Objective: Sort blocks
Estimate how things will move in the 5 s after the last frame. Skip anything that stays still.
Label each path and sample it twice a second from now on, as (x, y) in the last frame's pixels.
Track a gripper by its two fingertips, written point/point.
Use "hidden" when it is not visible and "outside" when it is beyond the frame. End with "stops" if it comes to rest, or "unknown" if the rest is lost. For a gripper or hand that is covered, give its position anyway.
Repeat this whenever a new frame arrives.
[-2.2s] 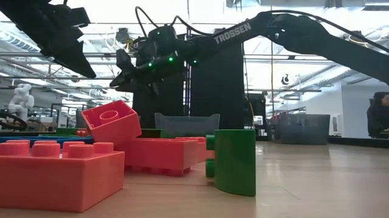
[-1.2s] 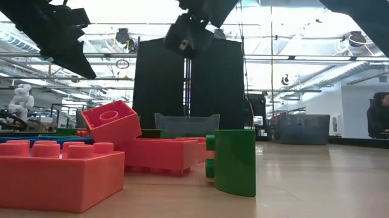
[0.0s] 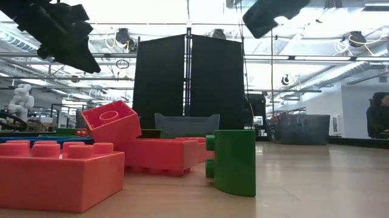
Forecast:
red toy brick: (191, 149) (191, 149) (191, 149) (191, 149) (191, 149) (191, 149) (191, 149) (190, 140) (182, 93) (173, 47) (166, 18)
robot's left gripper: (93, 71)/(99, 70) (93, 72)/(100, 70) (93, 78)/(99, 77) (93, 81)/(100, 81) stops
robot's right gripper: (256, 22)/(247, 30) (223, 54)/(218, 57) (207, 55)/(202, 57) (214, 55)/(202, 60) (192, 59)/(171, 66) (218, 107)/(181, 109) (220, 163)/(184, 156) (205, 172)/(192, 170) (195, 140)/(188, 139) (171, 49)/(171, 52) (165, 19)/(168, 23)

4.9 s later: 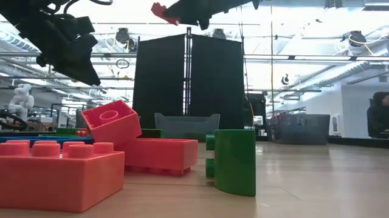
red toy brick: (166, 14) (164, 36) (132, 49) (125, 75) (126, 87) (123, 94) (125, 94) hidden hidden hidden hidden
robot's right gripper: (163, 15)/(165, 19) (160, 36)/(164, 40) (128, 50)/(133, 53) (121, 76)/(126, 79) (121, 86)/(126, 89) (116, 95)/(121, 100) (117, 92)/(126, 99) (111, 74)/(119, 80) outside/(179, 5) outside outside

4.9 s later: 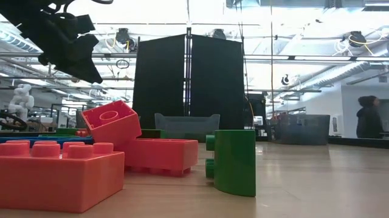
red toy brick: hidden hidden hidden hidden (387, 168) (376, 148) (287, 106) (209, 82) (169, 73) (135, 69) (124, 82)
robot's right gripper: outside outside outside outside outside outside (282, 97)/(283, 100) (190, 82)/(196, 85) (170, 70)/(175, 73) (126, 69)/(132, 72) (113, 85)/(119, 88)

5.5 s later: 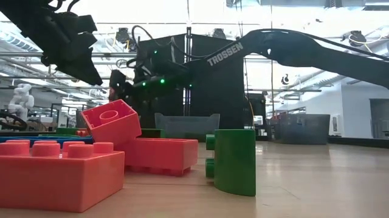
robot's left gripper: (95, 83)/(100, 83) (95, 83)/(101, 83) (95, 84)/(100, 83) (95, 83)/(101, 83) (92, 62)/(97, 61) (85, 49)/(86, 48) (85, 50)/(85, 50) (84, 50)/(84, 50) stops
robot's right gripper: (110, 96)/(116, 100) (110, 105)/(116, 108) (105, 97)/(115, 103) (120, 47)/(127, 50) (124, 88)/(124, 88) (105, 92)/(105, 92) (102, 118)/(102, 118) (107, 128)/(107, 128) (115, 141)/(115, 141) (94, 97)/(94, 97) (103, 111)/(103, 111)

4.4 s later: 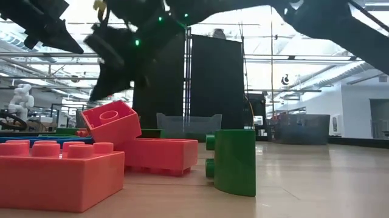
red toy brick: (106, 94) hidden hidden hidden (171, 142) (171, 142) (171, 142) (171, 142) (162, 133) (148, 115) (120, 72)
robot's right gripper: (94, 105)/(94, 105) (105, 109)/(105, 109) (99, 121)/(99, 121) (108, 140)/(108, 140) (148, 123)/(148, 123) (177, 40)/(177, 41) (166, 86)/(153, 88) (168, 145)/(155, 143) (168, 152)/(163, 151) (143, 115)/(143, 115) (103, 64)/(108, 66)

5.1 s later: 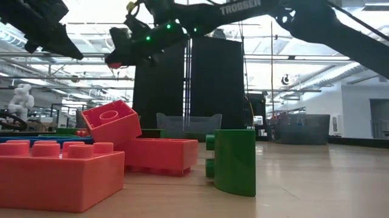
green curved brick: (232, 162) (232, 162) (232, 162) (232, 162) (232, 162) (232, 162) (232, 162) (232, 162) (232, 162) (216, 159) (207, 156)
robot's right gripper: (106, 62)/(112, 64) (110, 80)/(116, 82) (109, 98)/(115, 99) (110, 106)/(117, 107) (105, 103)/(119, 108) (106, 0)/(111, 8) (174, 47)/(166, 62) outside/(201, 16) (227, 54)/(185, 65) (271, 150)/(230, 144) (241, 115)/(206, 111)

